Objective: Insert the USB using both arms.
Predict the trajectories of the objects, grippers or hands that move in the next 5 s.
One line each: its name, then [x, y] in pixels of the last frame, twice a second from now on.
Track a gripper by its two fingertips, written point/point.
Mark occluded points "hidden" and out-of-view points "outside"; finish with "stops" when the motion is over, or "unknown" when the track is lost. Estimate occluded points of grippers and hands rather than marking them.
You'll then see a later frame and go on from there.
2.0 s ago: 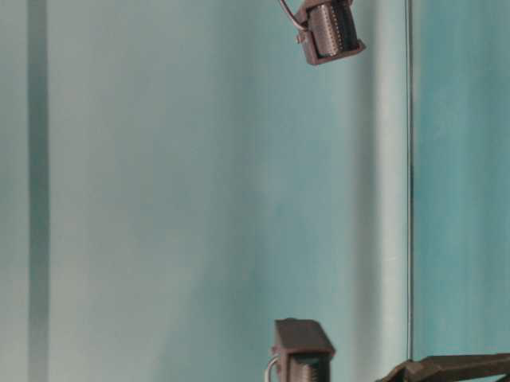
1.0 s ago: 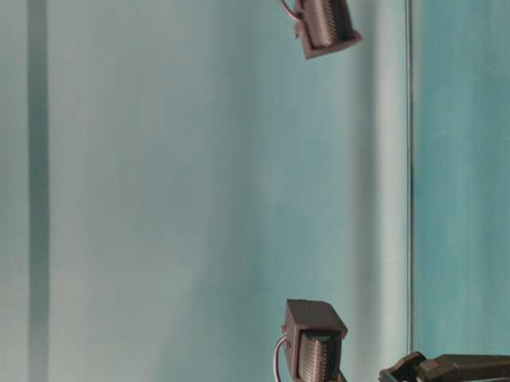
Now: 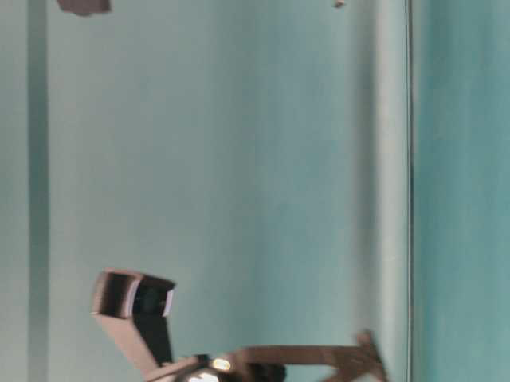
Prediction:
black male USB plug: [339, 2] [256, 7] [295, 8] [269, 42] [254, 23] [263, 61] [277, 83] [281, 103] [283, 107] [292, 109] [301, 113]
black female USB socket: [371, 353] [272, 325] [269, 288] [300, 246] [291, 222] [275, 182] [278, 168] [293, 164] [296, 161] [302, 159] [309, 163]
left gripper: outside [247, 1]/[264, 2] [285, 7]/[303, 2] [258, 42]/[283, 36] [242, 23]/[268, 19] [250, 62]/[276, 57] [265, 85]/[290, 79] [268, 105]/[295, 99] [269, 110]/[296, 104] [278, 112]/[306, 105] [287, 116]/[315, 110]
right gripper: [367, 353]/[376, 351] [259, 330]/[288, 326] [250, 290]/[290, 288] [281, 246]/[317, 244] [273, 222]/[309, 218] [257, 184]/[294, 178] [260, 170]/[298, 164] [274, 166]/[313, 160] [277, 163]/[315, 157] [283, 161]/[322, 156] [289, 165]/[328, 160]

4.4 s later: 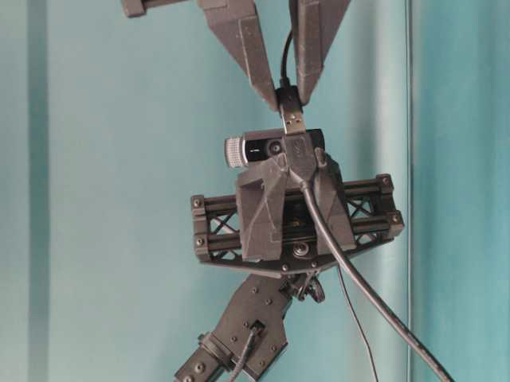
black male USB plug: [290, 108] [299, 112] [305, 115] [307, 116] [310, 117] [316, 121] [317, 123] [293, 118] [249, 111] [276, 111] [346, 109]
black female USB socket: [301, 158] [308, 162] [312, 163] [317, 161] [322, 160] [326, 160] [326, 160] [299, 153] [251, 146] [280, 147] [351, 144]
left gripper: [277, 111]/[304, 104] [285, 115]/[313, 109] [290, 118]/[319, 112] [293, 120]/[321, 113] [296, 122]/[325, 115] [302, 128]/[331, 121] [304, 133]/[332, 125] [279, 125]/[306, 120] [229, 114]/[266, 112] [203, 99]/[267, 98] [146, 50]/[173, 45]
right gripper: [282, 161]/[320, 155] [288, 164]/[327, 159] [292, 165]/[332, 160] [297, 162]/[338, 158] [302, 160]/[341, 157] [307, 154]/[344, 151] [306, 146]/[341, 141] [278, 134]/[312, 129] [232, 124]/[268, 123] [261, 124]/[295, 123] [339, 122]/[361, 124]

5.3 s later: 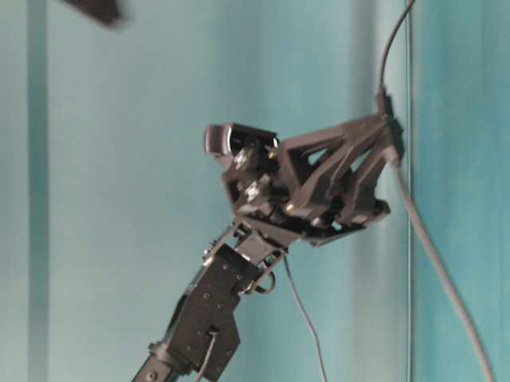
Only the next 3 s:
black male USB plug: [385, 107] [434, 91] hidden hidden hidden hidden hidden
black female USB socket: [391, 143] [443, 127] hidden hidden hidden hidden hidden
right gripper: [383, 121]/[398, 124] [464, 121]/[469, 126] [508, 143]/[508, 151] [440, 137]/[444, 144] [267, 179]/[279, 186] [135, 337]/[146, 339] outside

